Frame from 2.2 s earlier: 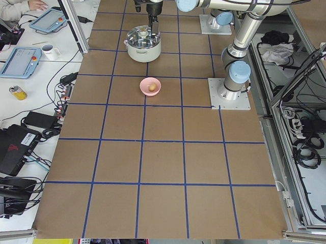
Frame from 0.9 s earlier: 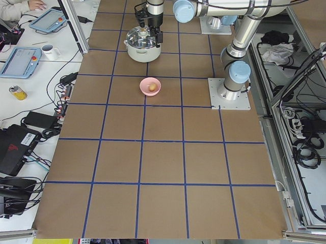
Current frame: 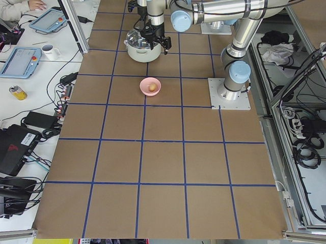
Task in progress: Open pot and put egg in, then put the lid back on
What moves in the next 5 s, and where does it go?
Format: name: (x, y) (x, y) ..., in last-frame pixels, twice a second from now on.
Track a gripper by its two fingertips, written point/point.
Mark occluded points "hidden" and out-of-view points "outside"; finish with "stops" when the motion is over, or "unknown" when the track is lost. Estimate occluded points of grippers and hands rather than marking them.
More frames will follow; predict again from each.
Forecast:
glass pot lid: (143, 37) (143, 37) (143, 37) (143, 28) (142, 17) (142, 5) stops
robot's left gripper: (165, 54)/(153, 50) (156, 59)/(143, 54) (154, 69)/(141, 64) (156, 73)/(143, 70) (155, 75)/(142, 71) (153, 78)/(140, 74) (158, 82)/(146, 79) (158, 85)/(146, 83) stops
robot's right gripper: (143, 34)/(145, 26) (143, 34)/(144, 28) (143, 33)/(144, 30) (145, 21)/(145, 17) (142, 3)/outside outside outside outside outside stops

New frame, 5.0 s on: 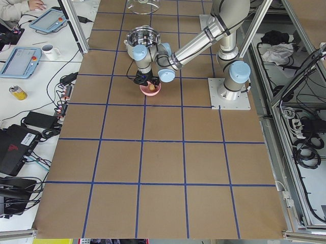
brown egg: (152, 87) (152, 87) (151, 87) (150, 87) (149, 85) (148, 79) (146, 73) (144, 65) (143, 52) (142, 38) (142, 37)
robot's left gripper: (156, 87)/(145, 84) (156, 87)/(146, 84) (156, 87)/(146, 85) (155, 87)/(147, 85) (154, 87)/(148, 85) (153, 86)/(147, 84) (151, 79)/(145, 77) (149, 63)/(143, 61) (146, 41)/(139, 40) (144, 35)/(138, 34) (146, 38)/(141, 37)

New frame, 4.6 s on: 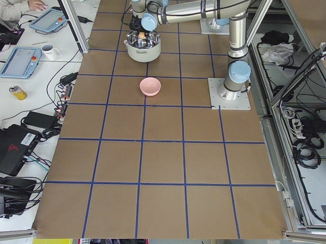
brown egg: (142, 35) (142, 38) (143, 41) (144, 44) (144, 44) (144, 44) (144, 44) (147, 44) (148, 44) (148, 44) hidden
glass pot lid: (146, 6) (146, 6) (146, 6) (146, 6) (146, 6) (146, 6) (146, 6) (146, 6) (146, 9) (146, 16) (146, 22)
robot's left gripper: (145, 35)/(139, 34) (146, 39)/(141, 38) (147, 43)/(142, 41) (148, 44)/(142, 42) (148, 45)/(142, 43) (148, 45)/(142, 44) (148, 44)/(142, 42) (148, 39)/(138, 35) (145, 31)/(133, 26) (146, 35)/(133, 29) (148, 42)/(135, 34)
robot's right gripper: (145, 2)/outside (145, 2)/outside (145, 2)/outside (145, 2)/outside (145, 2)/outside (145, 2)/outside (145, 3)/outside (145, 2)/outside (145, 2)/outside (145, 11)/(145, 7) (146, 22)/(146, 18)

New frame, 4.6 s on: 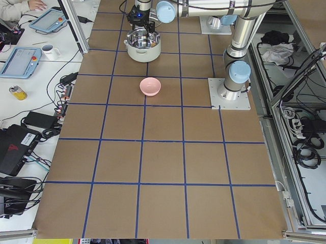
glass pot lid: (146, 18) (146, 23) (145, 29) (145, 35) stops
robot's left gripper: (147, 36)/(134, 30) (148, 43)/(135, 35) (148, 47)/(137, 39) (147, 48)/(138, 38) (144, 47)/(141, 36) (145, 40)/(144, 28) (148, 34)/(149, 23) (150, 35)/(151, 25) stops
robot's right gripper: (145, 14)/(146, 11) (145, 24)/(146, 20) (144, 29)/(145, 25) (145, 31)/(145, 27) (145, 33)/(146, 29) (145, 33)/(145, 29) stops

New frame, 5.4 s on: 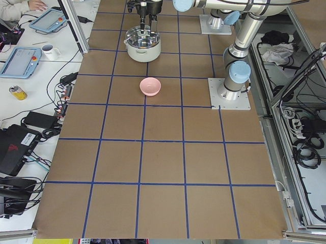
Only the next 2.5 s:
robot's right gripper: (143, 34)/(143, 30) (143, 32)/(144, 25) (146, 22)/(146, 14) (142, 2)/outside outside outside

